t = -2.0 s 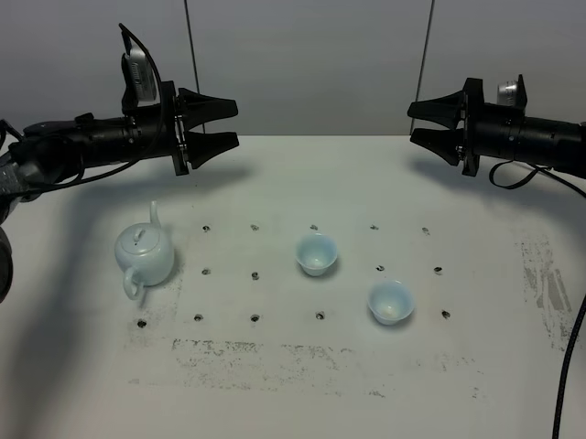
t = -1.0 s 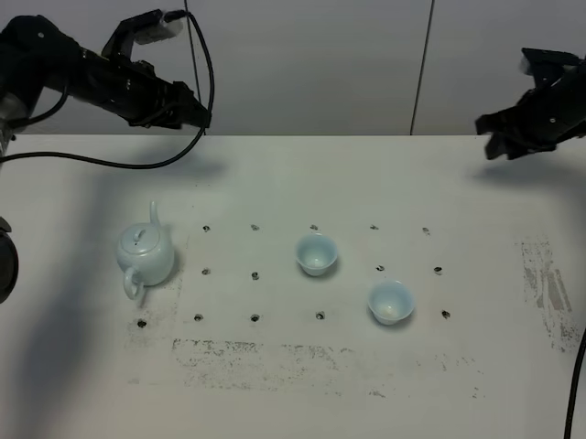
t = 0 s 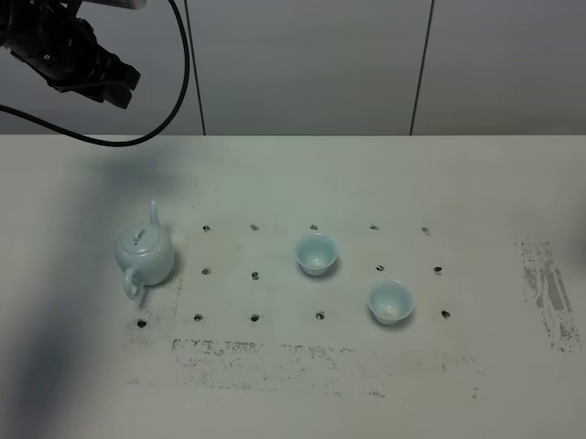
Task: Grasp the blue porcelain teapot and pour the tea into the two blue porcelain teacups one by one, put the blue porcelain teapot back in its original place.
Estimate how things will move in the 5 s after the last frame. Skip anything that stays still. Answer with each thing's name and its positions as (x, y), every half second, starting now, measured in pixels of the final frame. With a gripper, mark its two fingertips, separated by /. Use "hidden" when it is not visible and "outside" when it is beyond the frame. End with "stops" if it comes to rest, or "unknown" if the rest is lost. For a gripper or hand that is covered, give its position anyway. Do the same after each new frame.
left gripper: (129, 95)/(124, 105) (108, 134)/(103, 144) (89, 165)/(99, 169) (93, 203)/(110, 206) (84, 250)/(103, 254) (56, 270)/(79, 276) (64, 262)/(93, 268) (86, 277)/(123, 279) (103, 280)/(142, 280) (108, 281)/(144, 279) (103, 279)/(139, 279)

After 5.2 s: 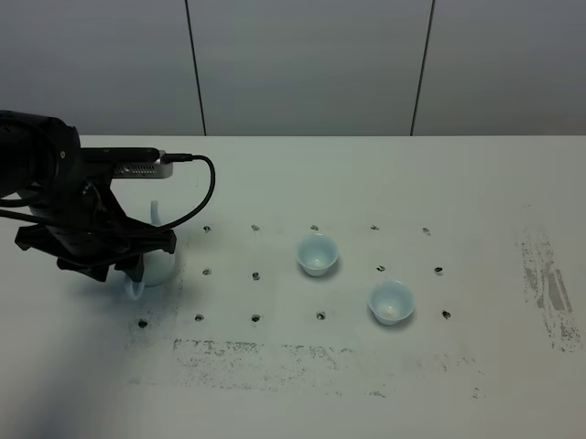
blue porcelain teapot: (146, 253) (146, 253) (146, 253) (146, 253) (147, 252) (149, 250) (149, 245) (170, 222) (215, 184) (265, 143) (305, 136)
left gripper: (102, 279)/(137, 279) (108, 280)/(143, 281) (115, 282)/(148, 284) (122, 283)/(147, 285) (129, 284)/(143, 285) (126, 281)/(139, 284) (122, 268)/(134, 271) (143, 243)/(153, 248) (186, 200)/(194, 206) (233, 153)/(239, 161) (271, 138)/(274, 147)

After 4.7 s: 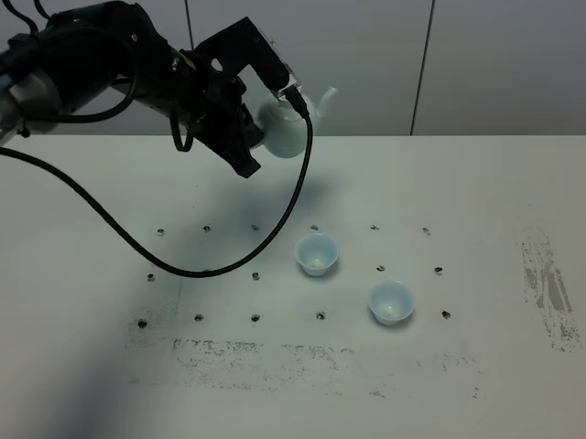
blue porcelain teapot: (287, 125) (319, 145) (349, 160) (356, 177) (350, 207) (354, 210) (346, 215) (343, 221) (344, 226) (351, 230) (353, 234)
left gripper: (254, 133)/(258, 141) (285, 142)/(287, 151) (315, 148)/(313, 158) (325, 162)/(322, 172) (324, 186)/(319, 194) (331, 186)/(326, 194) (325, 189)/(320, 197) (326, 194)/(320, 201) (329, 197)/(323, 204) (338, 201)/(330, 207) (342, 204)/(335, 210)

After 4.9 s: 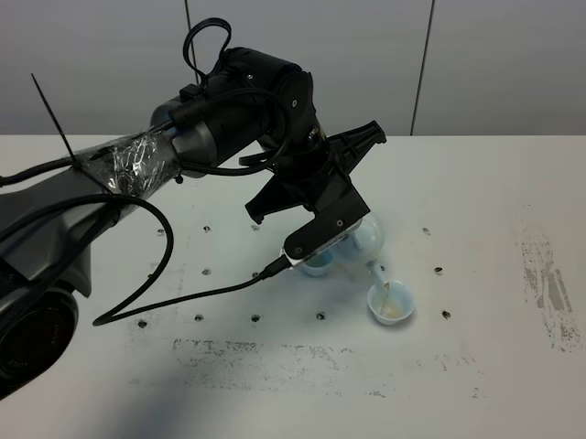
blue porcelain teapot: (353, 235) (352, 231) (351, 228) (353, 226) (354, 225) (355, 224) (357, 222) (361, 224) (366, 229) (370, 233) (346, 237)
left gripper: (342, 205)/(335, 210) (342, 201)/(335, 207) (342, 198)/(335, 203) (343, 196)/(336, 201) (344, 195)/(336, 201) (345, 194)/(337, 199) (346, 192)/(339, 197) (349, 195)/(342, 200) (352, 200)/(345, 206) (353, 204)/(346, 211) (324, 209)/(318, 217)

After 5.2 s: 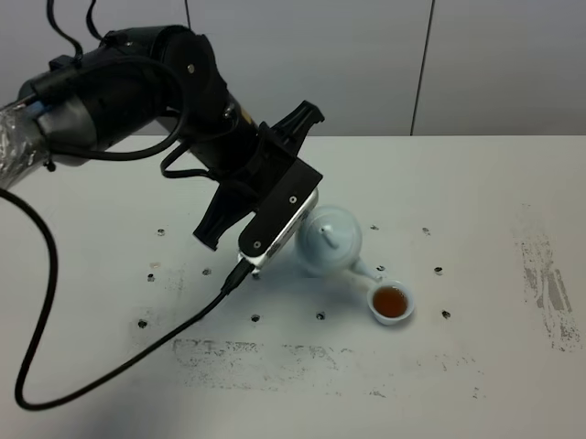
blue porcelain teapot: (329, 240) (327, 310) (345, 321) (348, 329) (352, 337) (358, 344) (363, 346) (350, 307) (296, 214) (264, 201) (238, 205)
left gripper: (304, 212)/(298, 220) (295, 290)/(290, 300) (311, 312)/(308, 322) (313, 324)/(312, 334) (316, 333)/(316, 344) (324, 342)/(325, 352) (329, 345)/(330, 355) (313, 302)/(314, 312) (261, 209)/(261, 220) (233, 190)/(231, 200) (211, 187)/(207, 195)

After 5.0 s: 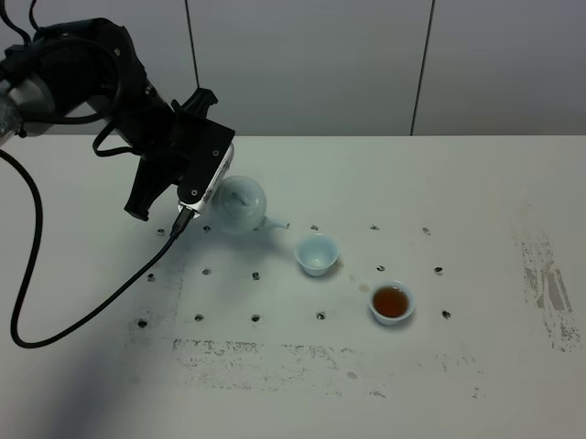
blue porcelain teapot: (238, 205) (249, 203) (267, 203) (265, 201) (272, 199) (271, 196) (273, 192) (276, 192) stops
left gripper: (211, 187)/(207, 195) (226, 183)/(220, 190) (247, 180)/(242, 187) (248, 176)/(242, 183) (258, 172)/(252, 178) (258, 168)/(252, 175) (261, 165)/(255, 171) (265, 165)/(258, 170) stops

